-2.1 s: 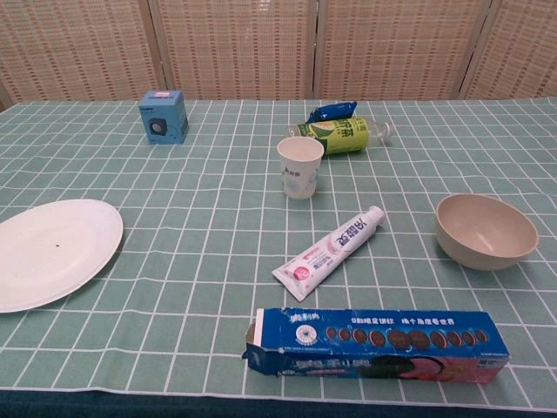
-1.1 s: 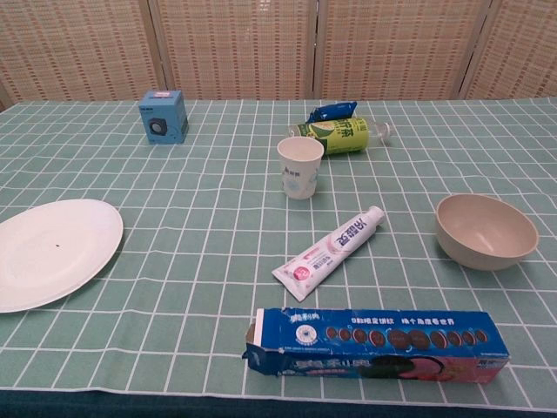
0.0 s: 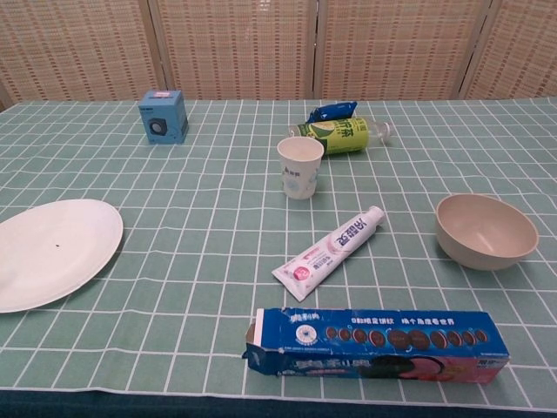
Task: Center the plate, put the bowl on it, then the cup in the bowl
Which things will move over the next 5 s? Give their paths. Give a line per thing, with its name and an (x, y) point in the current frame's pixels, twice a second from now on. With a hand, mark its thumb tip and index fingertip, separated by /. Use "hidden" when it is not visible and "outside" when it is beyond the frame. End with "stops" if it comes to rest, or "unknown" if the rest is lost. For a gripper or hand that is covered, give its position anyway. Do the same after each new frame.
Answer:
white plate: (47, 255) (47, 255) (47, 255) (53, 249) (61, 240) (68, 219) (104, 199) (186, 209) (215, 231) (196, 234) (187, 237)
left robot hand: outside outside (0, 305)/(6, 271) (1, 300)/(14, 269) (2, 287)/(14, 264) (7, 263)/(9, 251) (45, 243)/(40, 234) (124, 247)/(123, 237) (156, 259)/(158, 251) (139, 267)/(169, 217) (89, 259)/(139, 170)

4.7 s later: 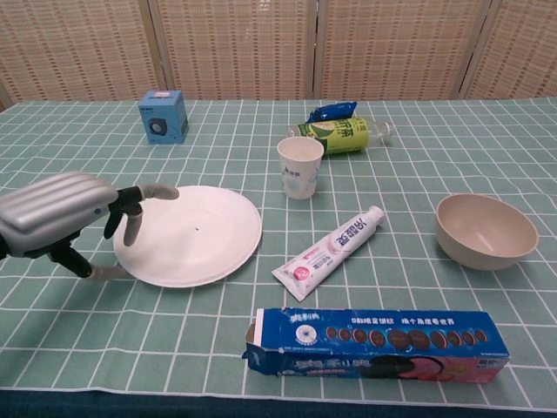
beige bowl: (486, 231) (486, 231) (486, 231) (486, 231) (483, 229) (481, 225) (466, 210) (370, 184) (246, 188) (200, 210) (183, 219)
left robot hand: (130, 273)/(178, 194) (63, 250)/(113, 154) outside outside outside outside outside outside outside outside outside
right robot hand: outside outside outside outside outside (510, 255)/(497, 239) (490, 243)/(490, 231) (403, 213)/(401, 202) (278, 212)/(275, 202) (228, 228)/(225, 220) (226, 240)/(189, 214)

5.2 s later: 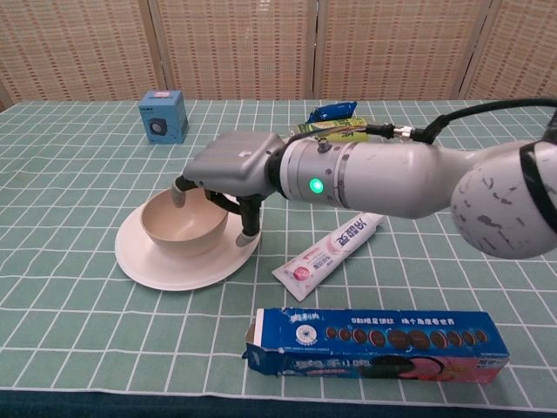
white paper cup: hidden (300, 167) (300, 167) (300, 167) (300, 167) (291, 159) (234, 153) (190, 182) (183, 200) (182, 209) (183, 209)
right robot hand: (238, 243)/(179, 206) (265, 181)/(199, 120) (311, 152)/(260, 97) (316, 177)/(274, 129) (309, 183)/(274, 146) (297, 169)/(270, 136) (242, 163)/(210, 126) (200, 193)/(162, 159) (197, 212)/(147, 184) (225, 162)/(162, 107) (398, 113)/(347, 41)

